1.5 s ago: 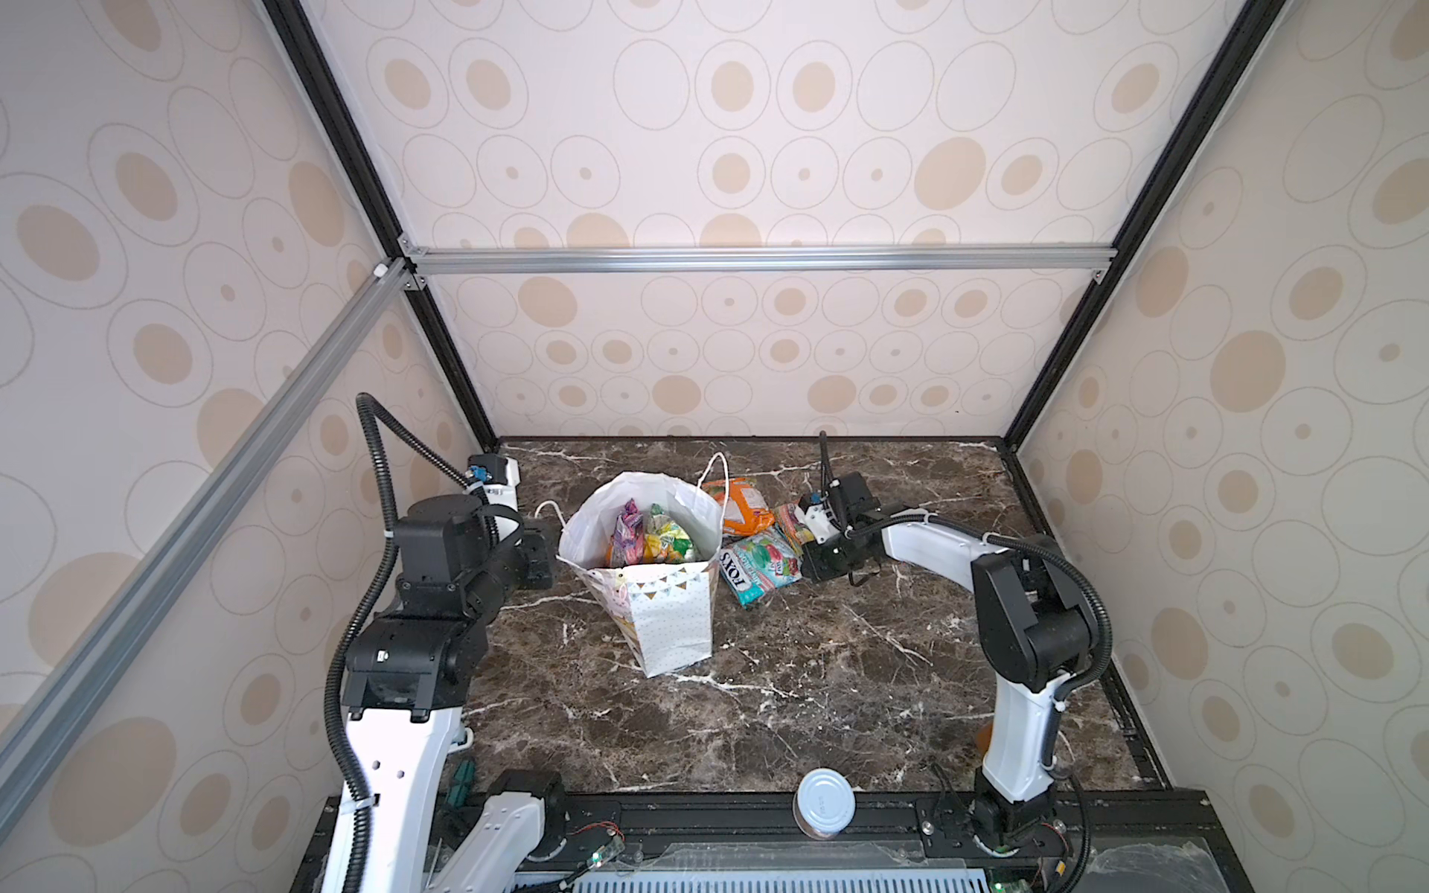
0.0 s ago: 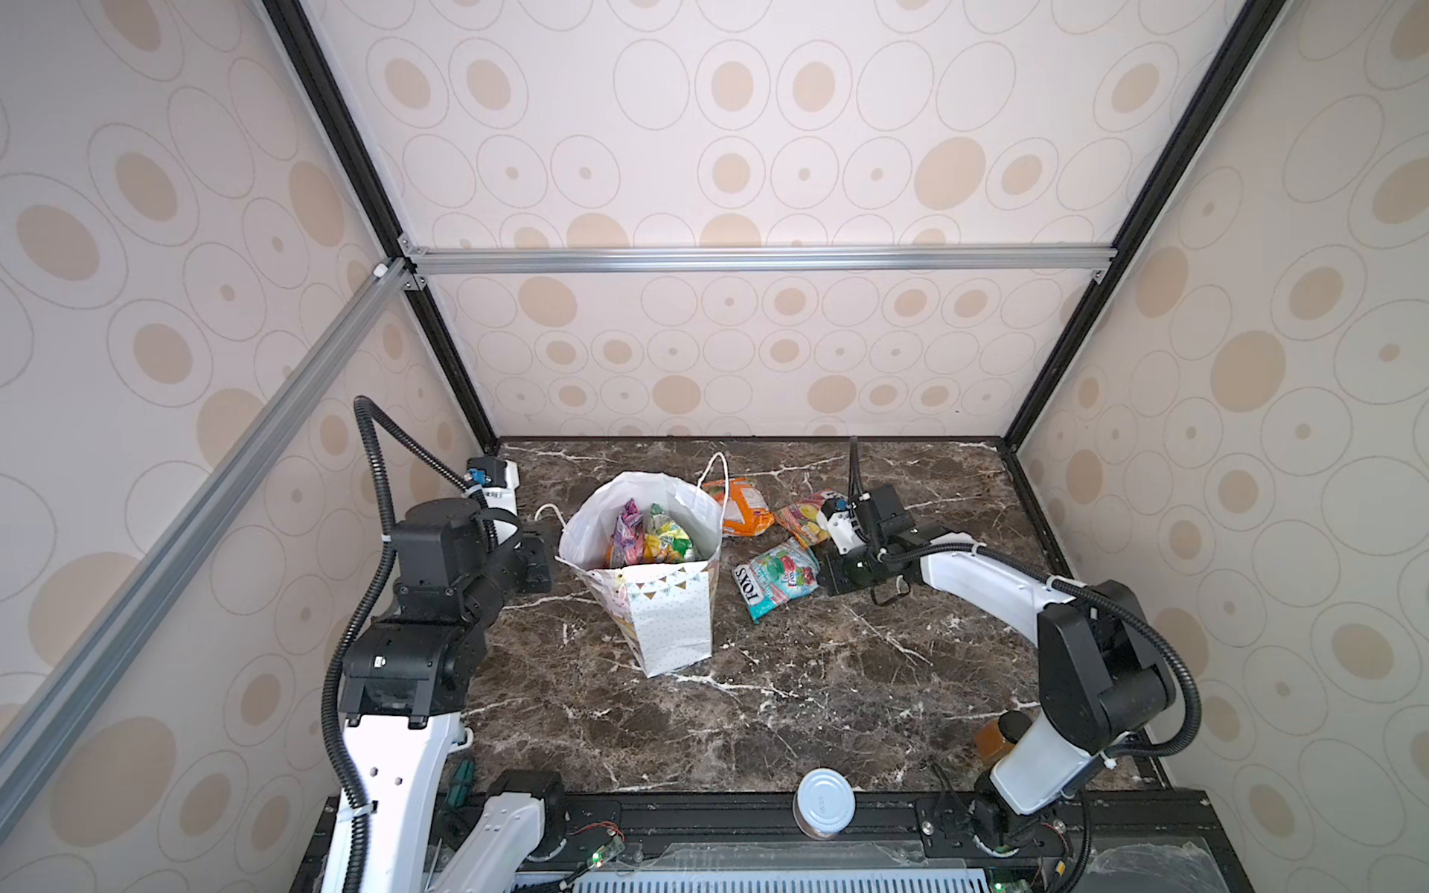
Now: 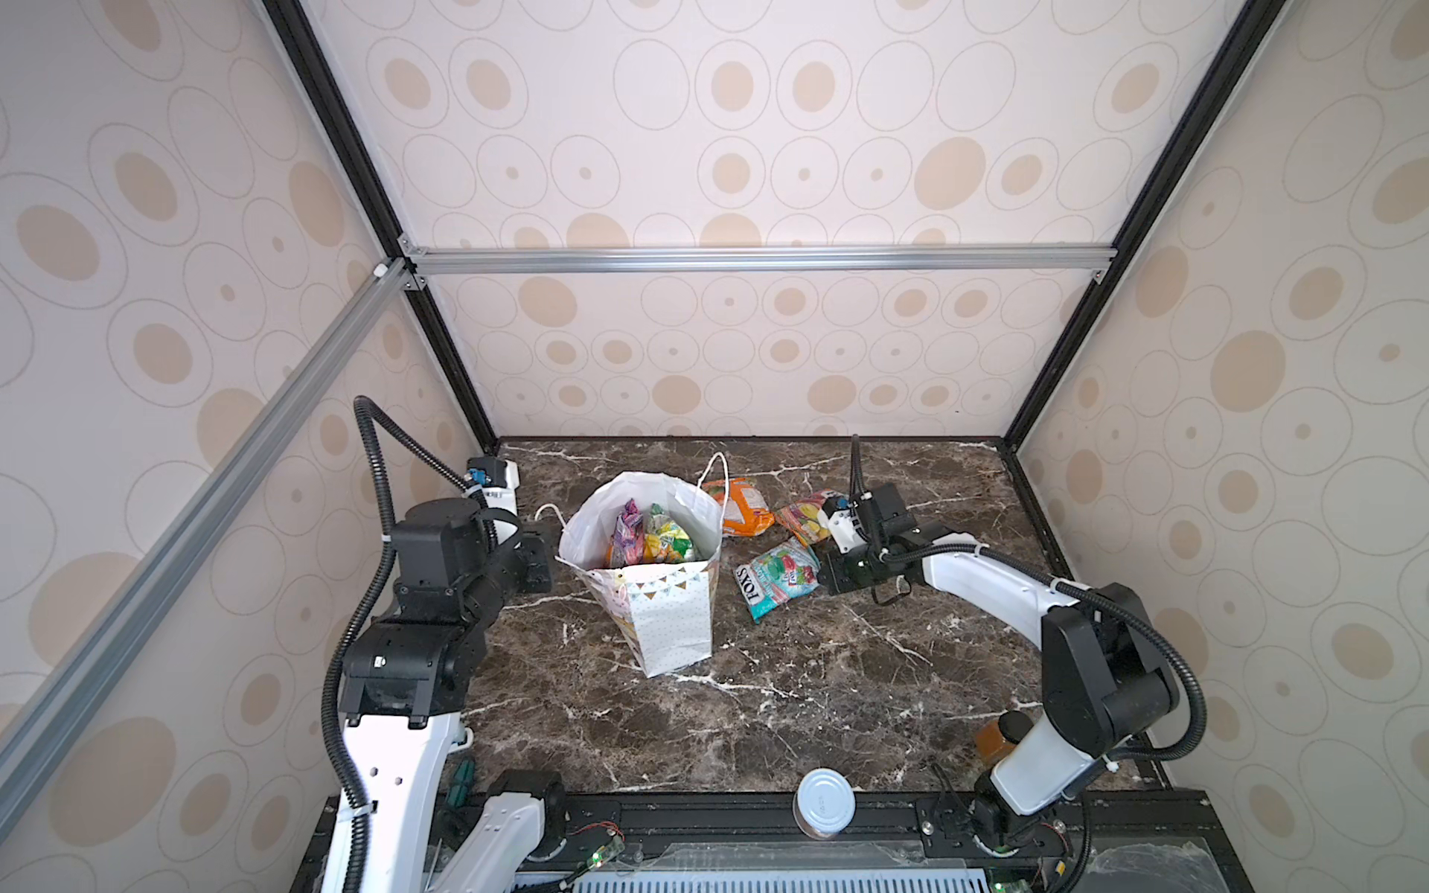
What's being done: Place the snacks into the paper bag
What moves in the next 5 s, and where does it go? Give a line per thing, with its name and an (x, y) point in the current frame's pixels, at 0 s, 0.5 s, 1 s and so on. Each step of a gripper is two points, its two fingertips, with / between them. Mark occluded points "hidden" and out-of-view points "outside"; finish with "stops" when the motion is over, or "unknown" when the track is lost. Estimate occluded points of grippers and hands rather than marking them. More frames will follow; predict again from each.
teal candy packet: (777, 578) (790, 576) (802, 574) (815, 572) (819, 556) (821, 541) (811, 528) (789, 521) (768, 514) (741, 505) (674, 505)
right gripper: (815, 569)/(817, 576) (817, 559)/(819, 566) (819, 548)/(822, 555) (822, 538)/(824, 545) (827, 526)/(829, 533) (830, 513)/(832, 519) (819, 502)/(822, 509) (797, 496)/(799, 502) (775, 489)/(777, 496) (746, 480)/(746, 487) (672, 473)/(674, 480)

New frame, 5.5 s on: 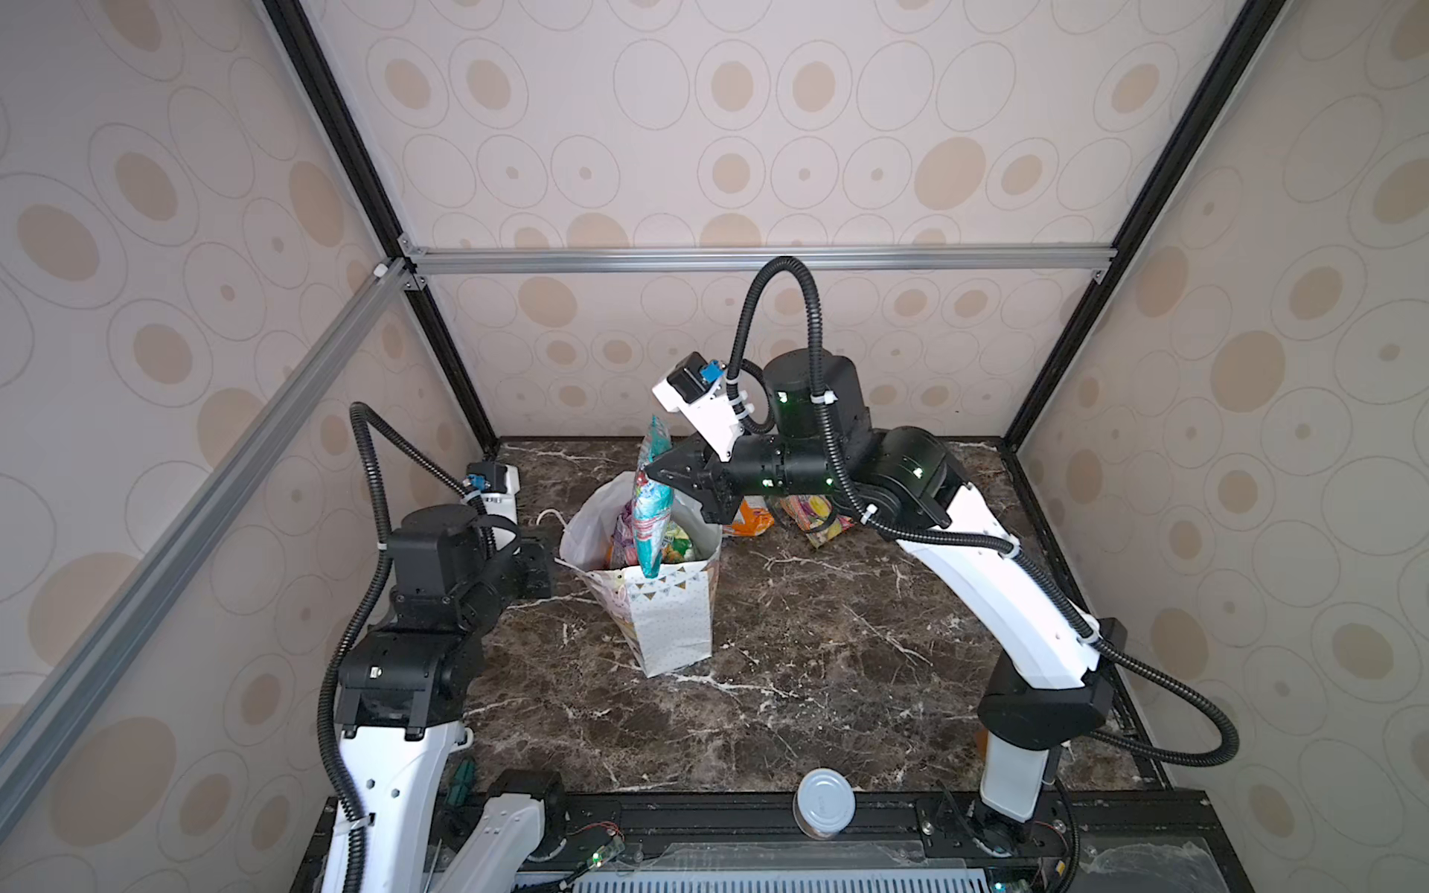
teal candy packet: (652, 498) (650, 502) (649, 505) (647, 509) (643, 530) (637, 525) (632, 520) (628, 524) (623, 520) hidden hidden
right gripper: (645, 467)/(647, 473) (645, 472)/(647, 478) (645, 477)/(647, 484) (645, 482)/(647, 489) (636, 517)/(640, 524) (637, 501)/(642, 507) (634, 485)/(640, 491) (626, 494)/(632, 501) (622, 513)/(626, 520) (592, 537)/(599, 544) (606, 535)/(615, 540)

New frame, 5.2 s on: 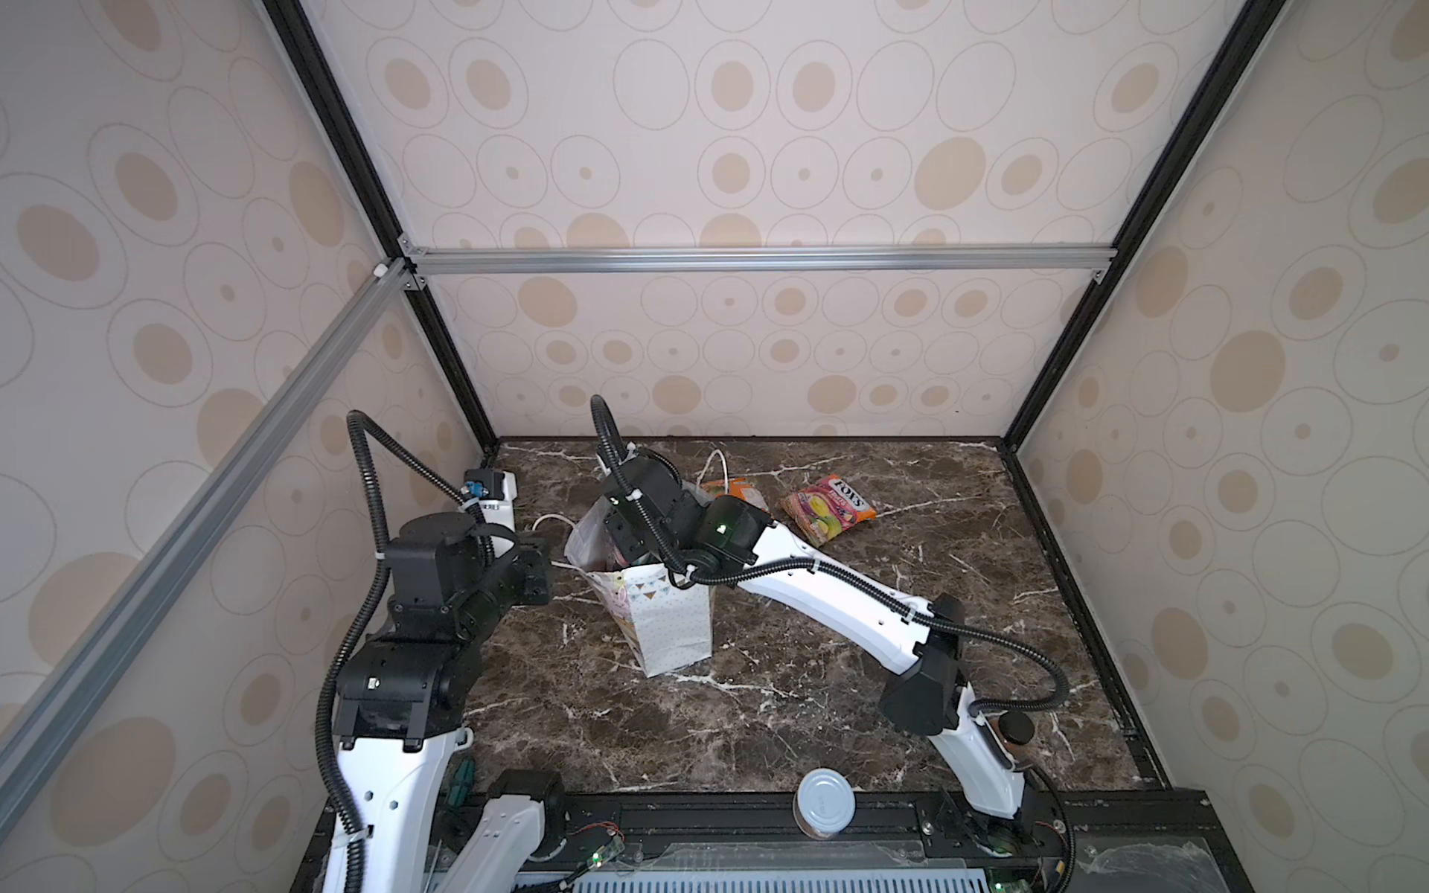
right gripper: (612, 534)/(621, 538) (625, 526)/(634, 531) (633, 517)/(640, 524) (629, 515)/(636, 521) (615, 516)/(623, 522) (610, 530)/(619, 539) (616, 530)/(625, 539) (623, 511)/(632, 520) (753, 491)/(765, 511) (842, 506)/(853, 533) (834, 541)/(844, 567)

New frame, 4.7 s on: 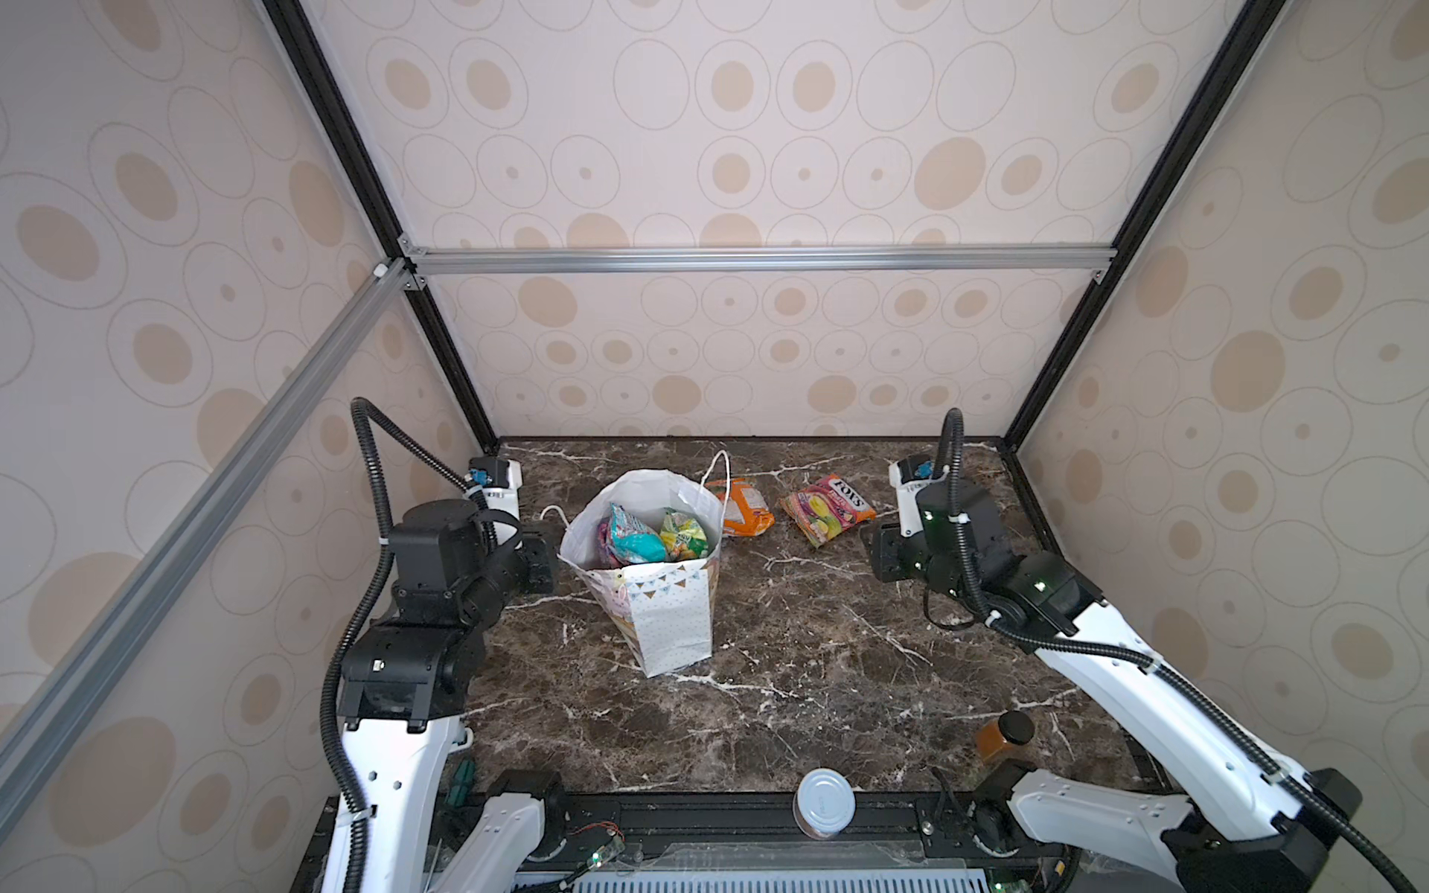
right gripper: (860, 529)/(869, 556) (817, 549)/(828, 574) (793, 536)/(806, 560) (781, 526)/(797, 551) (779, 525)/(795, 549) (779, 527)/(793, 545) (779, 531)/(789, 543) (783, 531)/(790, 539) (792, 524)/(797, 531) (801, 515)/(806, 521) (811, 514)/(815, 521)

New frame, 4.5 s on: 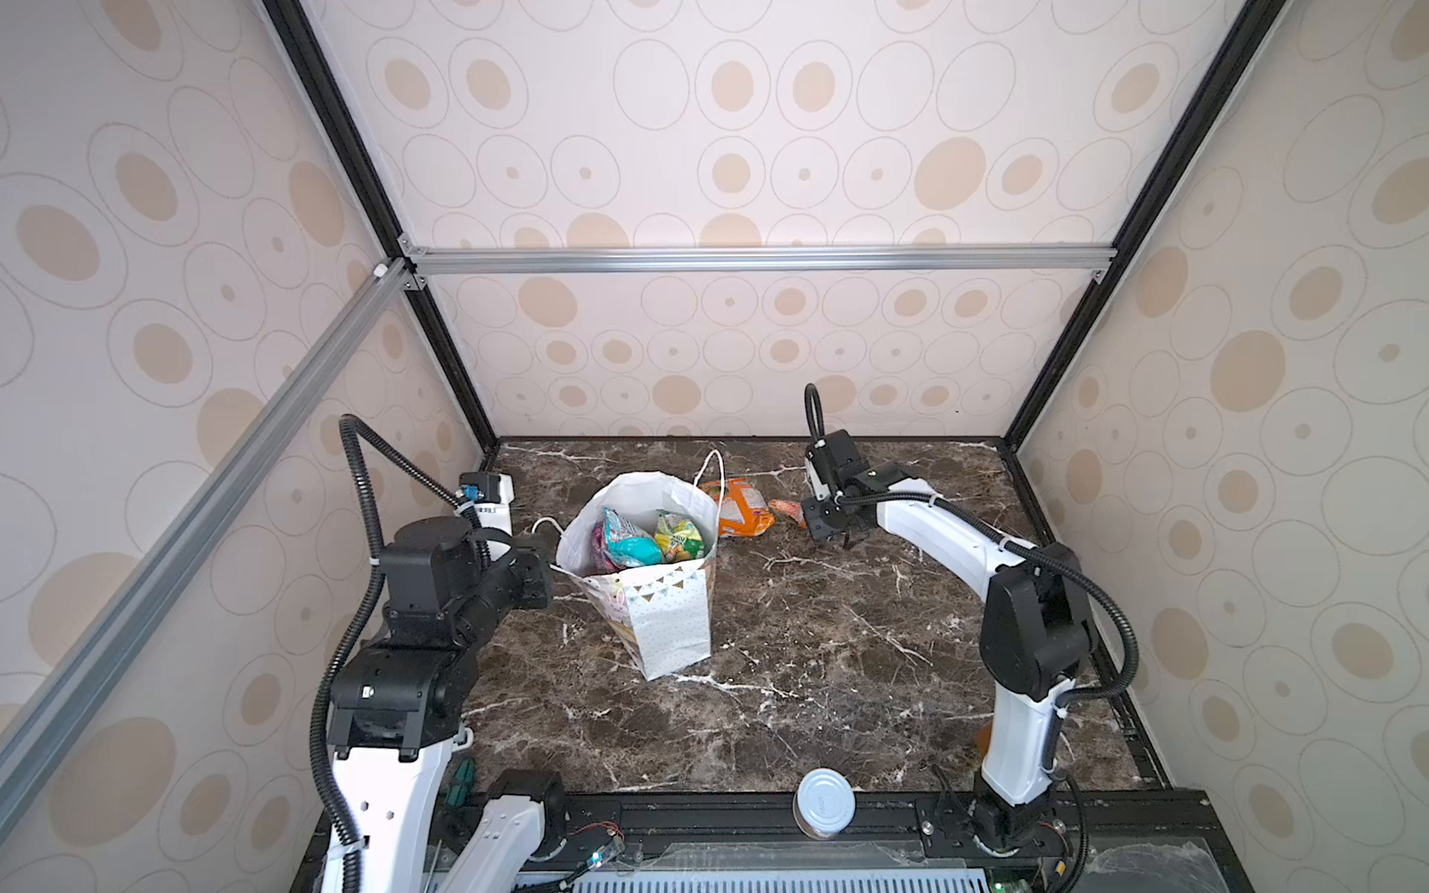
orange and pink candy packet: (806, 511) (807, 515) (808, 519) (808, 521) (809, 514) (810, 508) (797, 501) (767, 494) (733, 487) (659, 495) (649, 502)
right gripper: (802, 513)/(806, 520) (811, 514)/(815, 521) (821, 515)/(824, 522) (829, 513)/(831, 520) (831, 505)/(834, 511) (834, 496)/(836, 503) (822, 486)/(824, 492) (793, 473)/(795, 480) (759, 463)/(761, 469) (683, 470)/(685, 477) (671, 475)/(673, 482)

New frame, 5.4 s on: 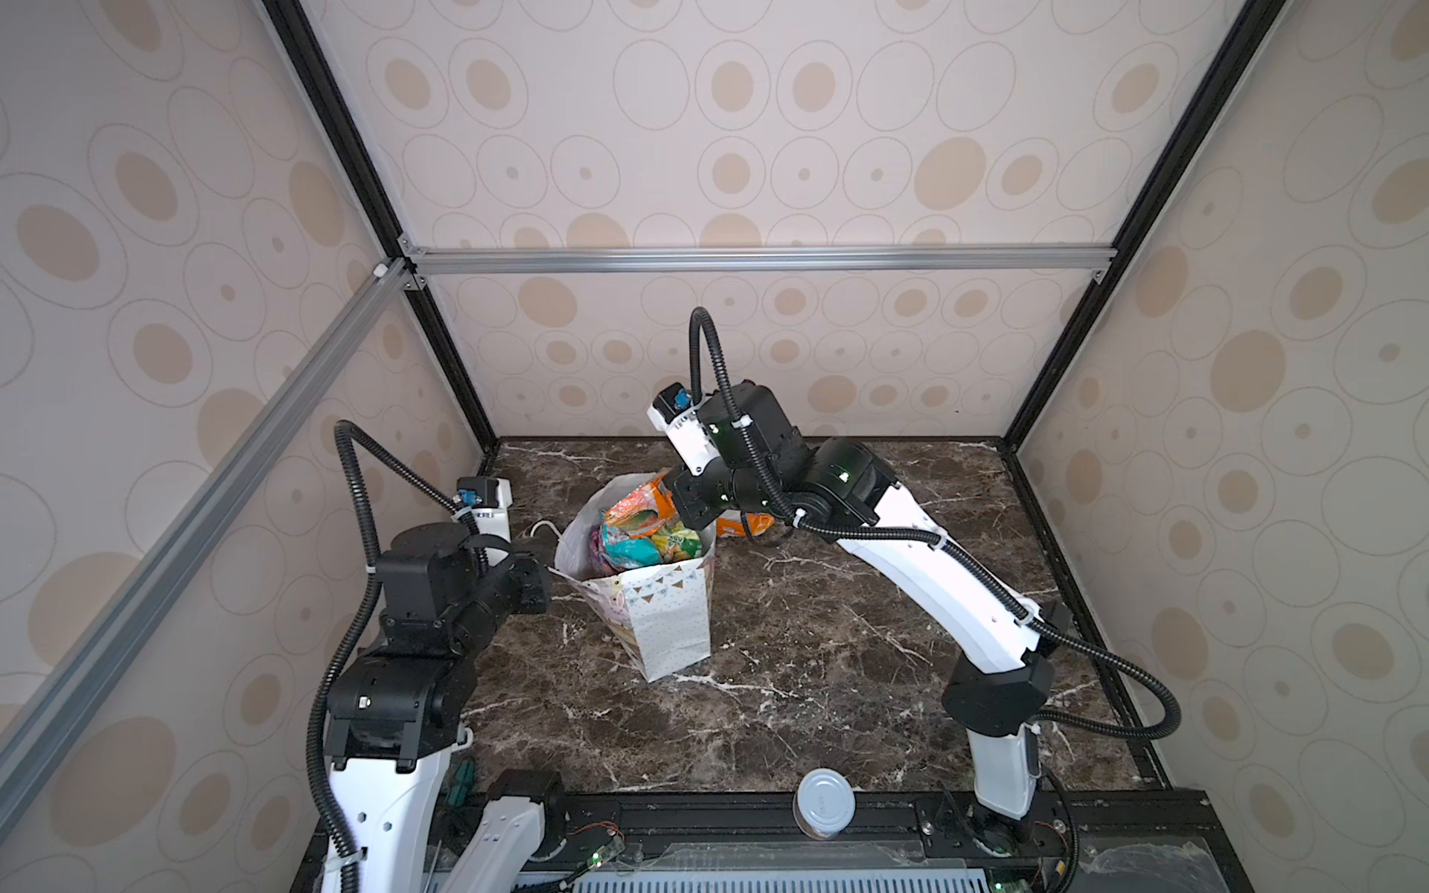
orange and pink candy packet: (641, 507) (625, 513) (616, 507) (624, 522) (626, 533) (625, 538) stops
right gripper: (661, 480)/(663, 487) (645, 484)/(647, 491) (634, 478)/(639, 487) (660, 487)/(666, 500) (653, 499)/(661, 512) (634, 517)/(641, 524) (645, 533)/(651, 539) (645, 538)/(652, 544) (639, 542)/(645, 549) (632, 515)/(639, 522) (623, 534)/(630, 541)

